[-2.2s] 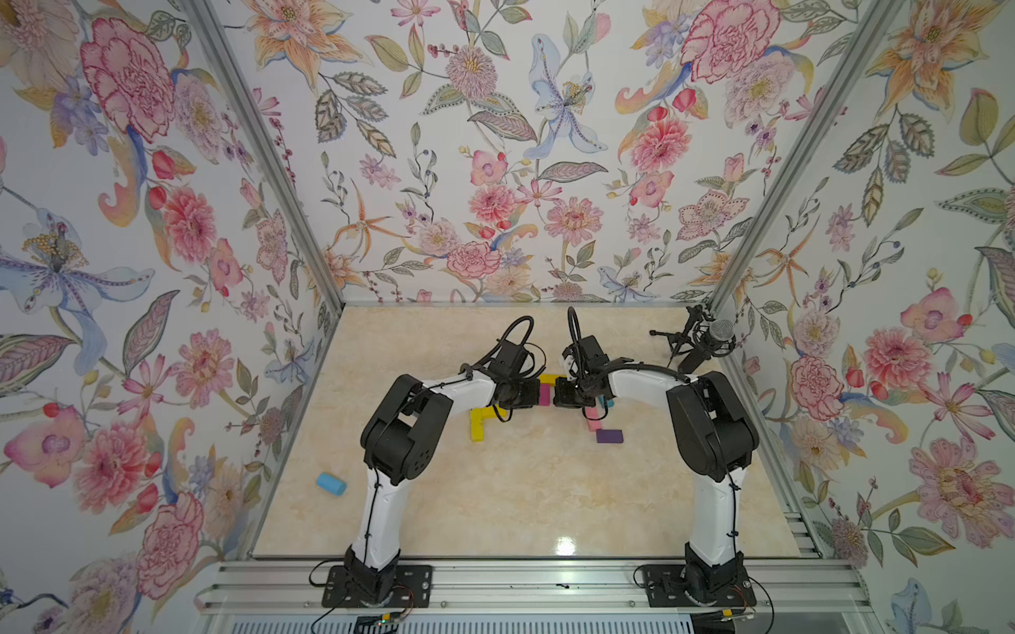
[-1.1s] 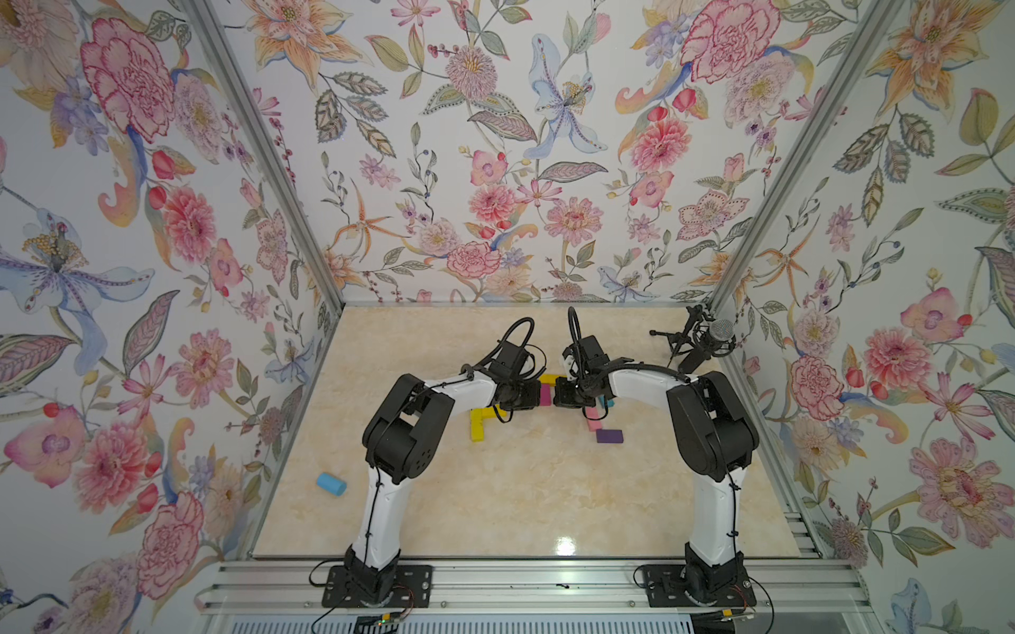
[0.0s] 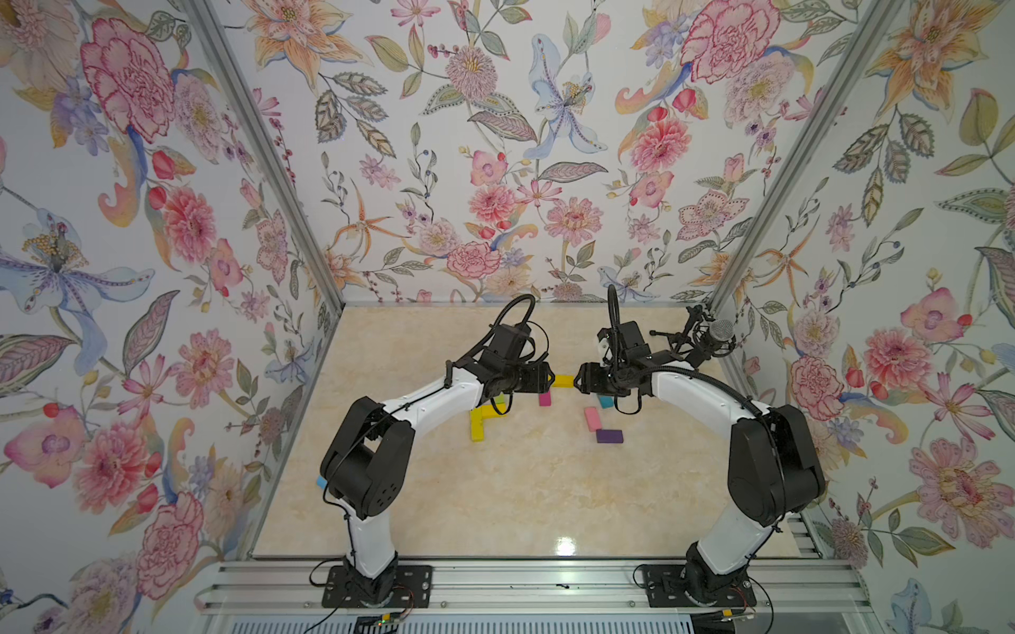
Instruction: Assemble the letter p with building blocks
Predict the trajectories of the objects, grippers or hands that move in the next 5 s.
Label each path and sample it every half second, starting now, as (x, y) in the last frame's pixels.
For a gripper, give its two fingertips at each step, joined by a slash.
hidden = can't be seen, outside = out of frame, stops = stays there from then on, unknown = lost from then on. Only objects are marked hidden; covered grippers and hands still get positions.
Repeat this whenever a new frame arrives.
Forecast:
light pink block: (593, 418) (593, 418) (593, 418) (592, 417) (584, 406) (575, 399) stops
robot's left gripper: (531, 378)/(554, 378) (550, 389)/(572, 390) (522, 398)/(546, 397) (507, 391)/(530, 388) (504, 395)/(527, 393) (502, 396)/(526, 393) (502, 398)/(526, 395) (534, 401)/(545, 400) (563, 410)/(563, 410) stops
robot's right gripper: (575, 384)/(598, 386) (582, 421)/(609, 420) (580, 424)/(604, 423) (584, 421)/(595, 420) (576, 406)/(586, 405) (566, 397)/(575, 397) (561, 398)/(580, 398) (584, 390)/(595, 390) (587, 399)/(588, 399) (584, 406)/(585, 406) (579, 406)/(580, 406)

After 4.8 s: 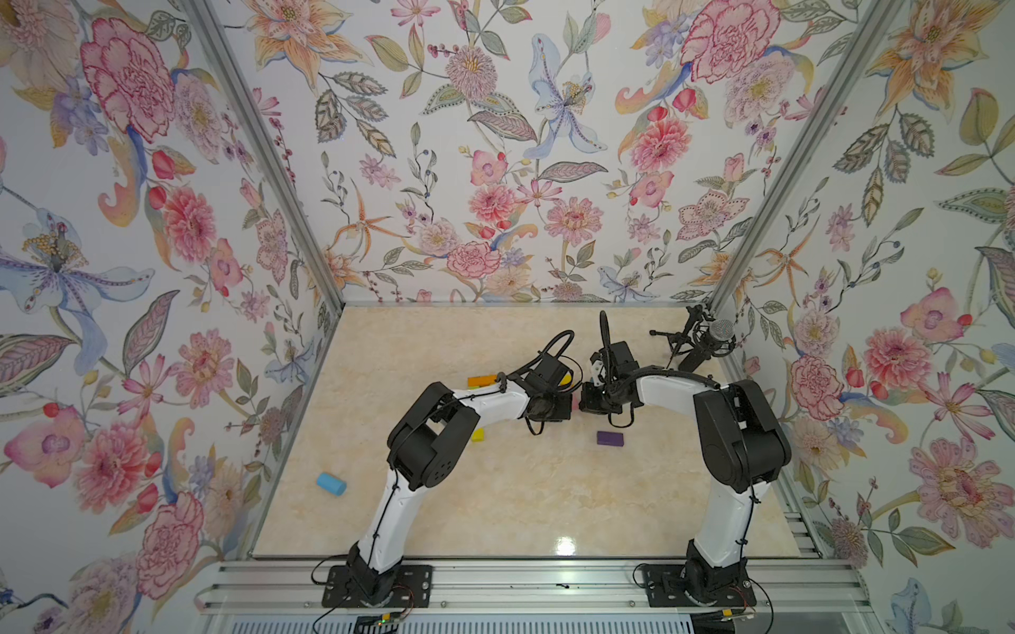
robot's left gripper: (564, 413)/(565, 413) (564, 409)/(564, 409) (562, 409)/(563, 409) (559, 392)/(560, 392) (542, 384)/(543, 384) (542, 387)/(543, 387) stops

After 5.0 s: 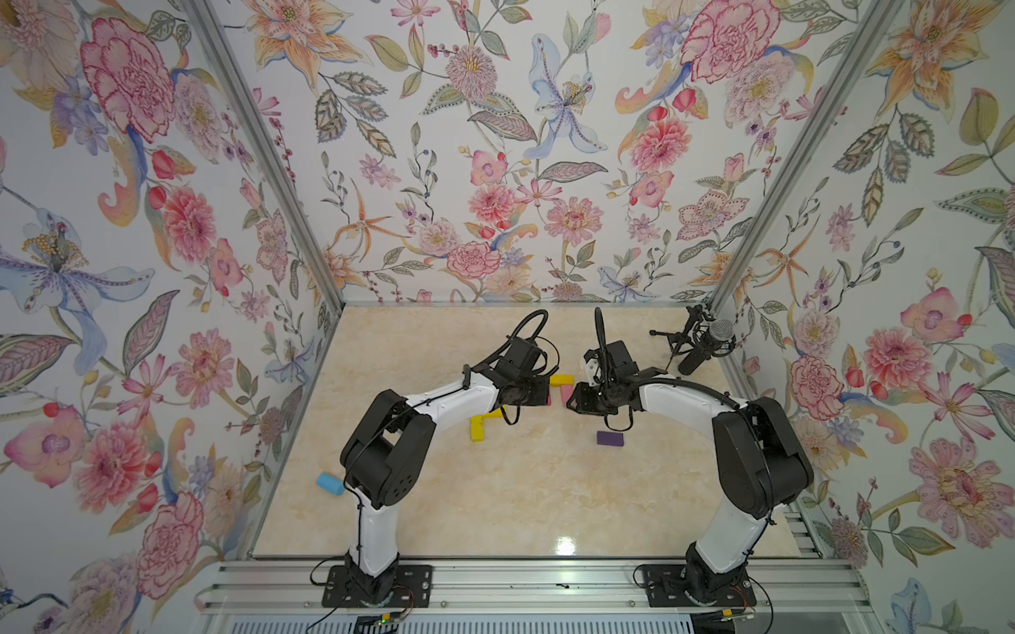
purple block: (611, 439) (611, 439) (611, 439) (611, 439) (611, 439) (611, 439) (606, 435) (595, 428) (573, 412) stops
robot's left gripper: (542, 393)/(543, 393) (533, 394)/(567, 394) (527, 385)/(560, 385) (517, 396)/(549, 396) (504, 380)/(535, 380) (490, 384)/(520, 384) (486, 386)/(516, 386) (479, 385)/(509, 384) (471, 388)/(501, 385) stops
robot's right gripper: (568, 406)/(578, 407) (596, 398)/(632, 401) (598, 428)/(636, 421) (603, 428)/(630, 401) (600, 454)/(614, 421) (599, 456)/(610, 430) (609, 446)/(615, 433) (602, 438)/(605, 431) (569, 416)/(571, 408) (569, 426)/(571, 413) (570, 415)/(579, 392)

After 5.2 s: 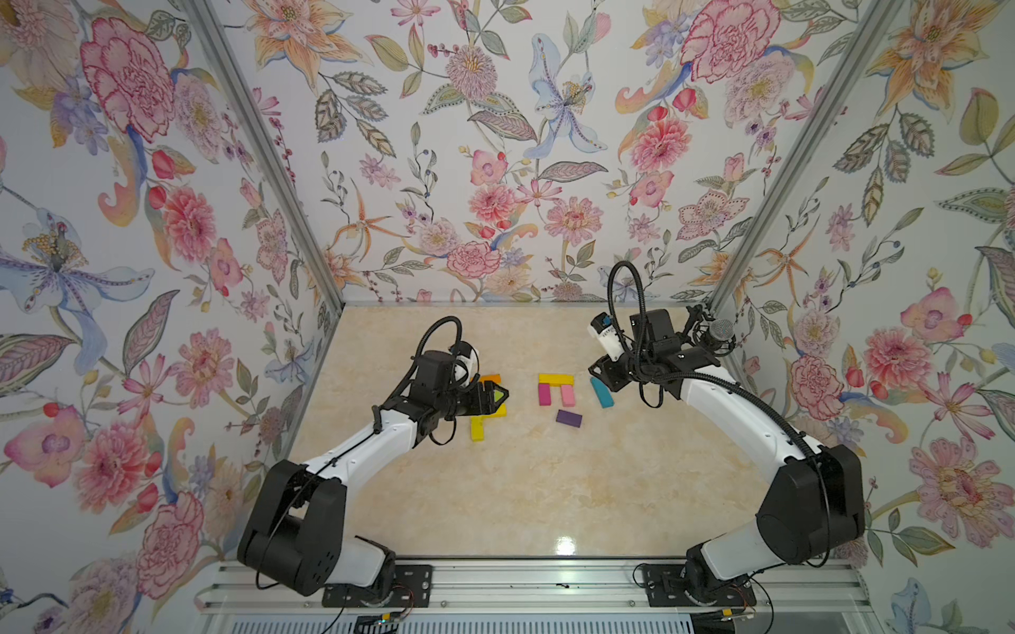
robot's left gripper: (485, 396)/(507, 394) (536, 404)/(537, 404) (548, 408)/(548, 408) stops
robot's right gripper: (589, 372)/(599, 365) (595, 422)/(596, 422) (584, 427)/(584, 427) (577, 421)/(578, 421) (573, 418)/(574, 419) stops

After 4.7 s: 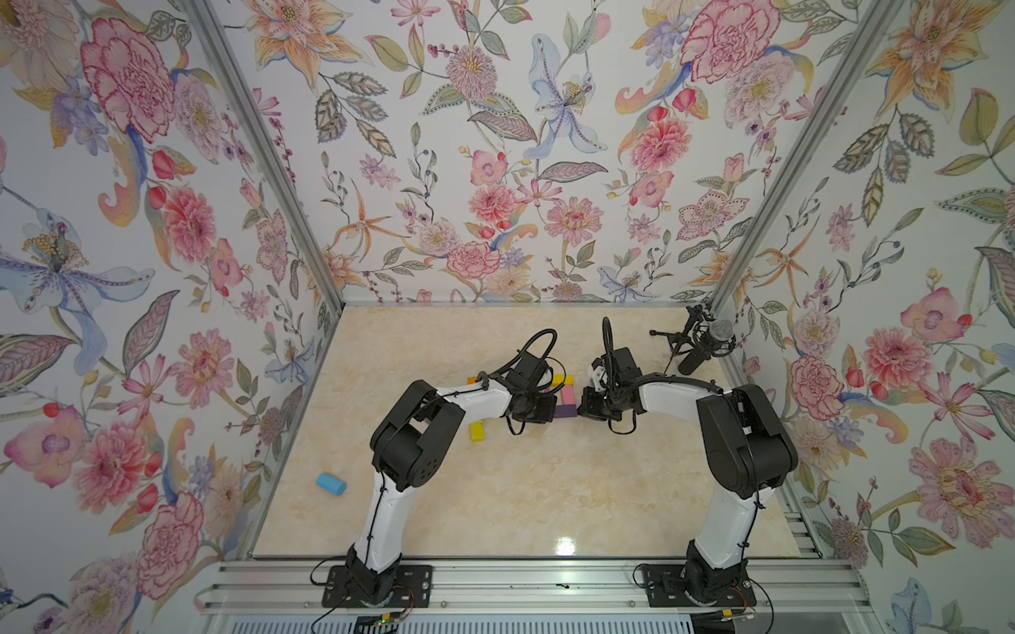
robot's left gripper: (552, 416)/(553, 416) (551, 415)/(551, 415) (532, 408)/(553, 410) (531, 402)/(549, 404) (535, 429)/(536, 429) (541, 431)/(542, 431) (549, 420)/(550, 420) stops
robot's right gripper: (578, 413)/(578, 413) (576, 412)/(577, 413) (577, 415)/(587, 417) (587, 396)/(600, 398) (579, 425)/(580, 425) (569, 424)/(570, 424) (575, 420)/(576, 420) stops

